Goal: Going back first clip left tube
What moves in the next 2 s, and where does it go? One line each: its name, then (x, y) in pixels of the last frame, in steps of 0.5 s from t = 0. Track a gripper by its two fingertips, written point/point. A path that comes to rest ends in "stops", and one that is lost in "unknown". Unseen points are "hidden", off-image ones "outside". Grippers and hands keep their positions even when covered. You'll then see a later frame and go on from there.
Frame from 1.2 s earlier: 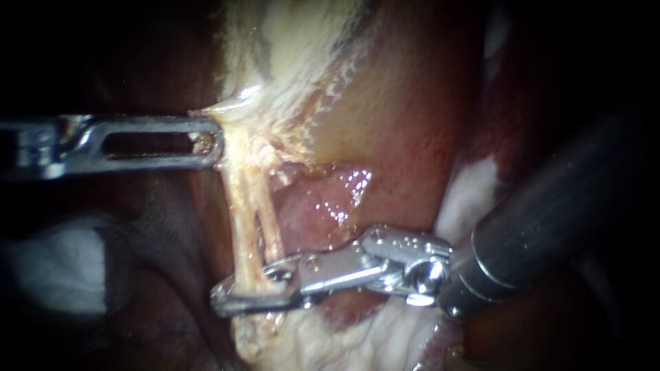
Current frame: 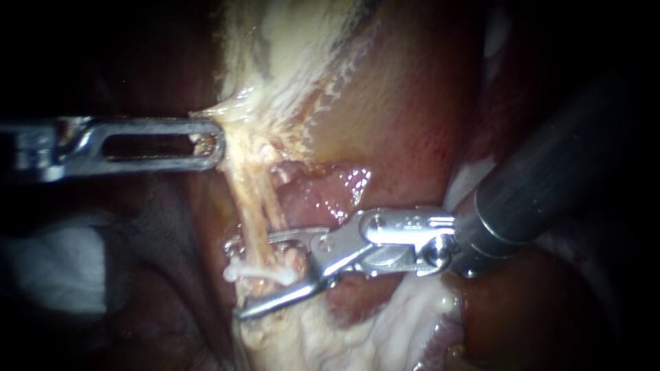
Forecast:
white surgical clip: (259, 273) (261, 277) (258, 278) (279, 285) (301, 292)
pale gallbladder with attached tubes: (279, 98) (279, 98) (278, 99) (300, 107) (322, 115)
left gripper: (224, 145)/(221, 139) (223, 145)/(220, 139) (221, 145)/(218, 139) (268, 160)/(264, 153) (316, 175)/(310, 166)
right gripper: (226, 247)/(235, 313) (290, 235)/(302, 307) (386, 205)/(401, 282) (398, 197)/(413, 277) (410, 189)/(425, 272)

